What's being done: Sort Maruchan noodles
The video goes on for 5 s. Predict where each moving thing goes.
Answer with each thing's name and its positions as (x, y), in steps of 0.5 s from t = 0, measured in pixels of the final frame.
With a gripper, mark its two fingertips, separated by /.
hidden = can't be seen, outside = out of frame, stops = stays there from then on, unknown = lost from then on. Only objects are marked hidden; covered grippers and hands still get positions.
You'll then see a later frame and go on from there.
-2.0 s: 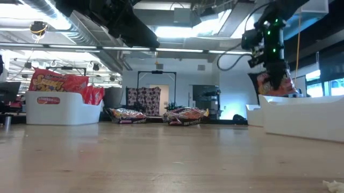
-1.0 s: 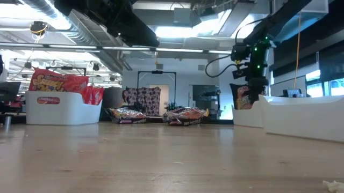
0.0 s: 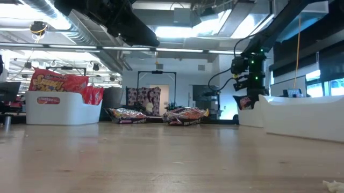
black and red noodle packet: (255, 109) (256, 108) (261, 106) (260, 108) stops
black and red noodle packet: (184, 117) (184, 117) (184, 117) (184, 117) (184, 117) (184, 117) (184, 117) (186, 116) (186, 118) (182, 121) (178, 121)
robot's left gripper: (159, 44)/(156, 38) (159, 44)/(156, 38) (159, 44)/(156, 38) (159, 42)/(154, 36) (159, 42)/(154, 36) (159, 41)/(154, 35) (157, 57)/(158, 54) (155, 92)/(159, 92) (156, 91)/(160, 90) (163, 113)/(166, 114) (153, 111)/(159, 114)
robot's right gripper: (256, 112)/(256, 111) (258, 112)/(259, 108) (260, 109)/(260, 102) (259, 110)/(257, 104) (258, 104)/(257, 99) (246, 84)/(248, 83) (197, 86)/(202, 88) (186, 106)/(193, 107) (190, 117)/(196, 118) (191, 106)/(196, 106) (204, 120)/(207, 118)

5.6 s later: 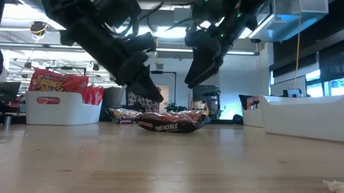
robot's left gripper: (158, 101)/(162, 102) (154, 117)/(157, 120) (152, 128)/(156, 133) (155, 127)/(159, 131) (159, 124)/(162, 128) (161, 117)/(164, 122) (149, 106)/(150, 111) (145, 106)/(143, 112) (156, 97)/(157, 101) (164, 119)/(167, 123) (162, 126)/(165, 130)
robot's right gripper: (185, 84)/(189, 88) (180, 110)/(185, 118) (177, 108)/(182, 119) (174, 109)/(180, 123) (171, 106)/(179, 122) (172, 109)/(178, 121) (175, 106)/(177, 113) (182, 97)/(183, 100) (182, 105)/(186, 117) (184, 112)/(189, 126) (179, 110)/(186, 128)

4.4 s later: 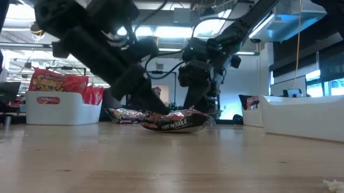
black and red noodle packet: (177, 121) (180, 120) (178, 114) (187, 110) (202, 98) (223, 94) (245, 91) (261, 90) (259, 100) (260, 103) (260, 105)
robot's left gripper: (166, 112)/(169, 115) (162, 126)/(165, 130) (166, 122)/(170, 126) (166, 113)/(169, 117) (161, 105)/(162, 109) (161, 106)/(161, 109) (161, 106)/(161, 109) (164, 106)/(164, 109) (166, 106)/(166, 109) stops
robot's right gripper: (184, 109)/(189, 123) (180, 110)/(186, 128) (168, 104)/(176, 125) (171, 108)/(173, 117) (186, 88)/(187, 94) (226, 66)/(226, 68) (252, 77)/(251, 75) (258, 90)/(257, 89) (256, 102)/(254, 101) (256, 107)/(254, 105) (255, 107)/(253, 104)

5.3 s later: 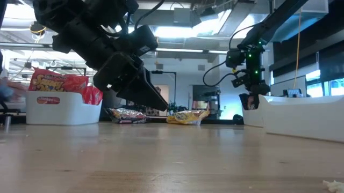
robot's right gripper: (257, 107)/(254, 104) (254, 100)/(252, 97) (273, 100)/(274, 98) (276, 115)/(276, 115) (270, 115)/(270, 114) (271, 114)/(271, 114) (261, 113)/(261, 113) (253, 112)/(253, 112) (270, 102)/(270, 102) (278, 113)/(278, 113) (278, 111)/(278, 110)

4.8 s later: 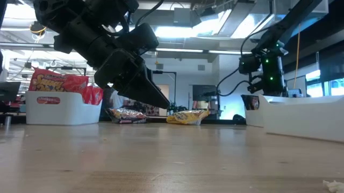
black and red noodle packet: (127, 116) (127, 116) (127, 116) (127, 116) (127, 116) (127, 116) (127, 116) (127, 116) (141, 118) (160, 120) (155, 120)
robot's left gripper: (169, 105)/(168, 107) (170, 104)/(168, 106) (158, 63)/(159, 60) (147, 69)/(152, 68) (132, 63)/(139, 63) (129, 90)/(136, 89) (129, 108)/(137, 110) (128, 110)/(136, 113) (139, 116)/(145, 118) (159, 114)/(163, 116) (141, 93)/(144, 93)
robot's right gripper: (278, 112)/(278, 112) (278, 98)/(278, 98) (231, 62)/(231, 62) (203, 66)/(206, 68) (183, 65)/(180, 69) (180, 82)/(174, 86) (181, 84)/(174, 88) (180, 83)/(174, 88) (194, 81)/(189, 90) (216, 85)/(209, 96) (192, 79)/(190, 87)

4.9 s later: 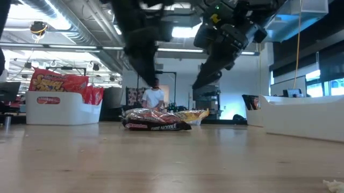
black and red noodle packet: (155, 120) (155, 120) (156, 118) (156, 116) (157, 114) (156, 110) (155, 107) (157, 99) (164, 85) (171, 71) (163, 53)
robot's left gripper: (150, 88)/(154, 87) (124, 110)/(130, 109) (125, 118)/(131, 119) (131, 128)/(136, 132) (141, 122)/(144, 126) (151, 111)/(154, 115) (150, 106)/(152, 108) (132, 85)/(133, 84) (139, 82)/(142, 78) (147, 76)/(153, 67) (164, 69)/(169, 57)
robot's right gripper: (197, 79)/(193, 88) (184, 84)/(186, 90) (178, 112)/(183, 118) (169, 119)/(173, 129) (163, 94)/(161, 110) (161, 100)/(162, 115) (158, 102)/(159, 110) (161, 98)/(160, 103) (179, 77)/(178, 81) (175, 69)/(175, 74) (165, 51)/(164, 56)

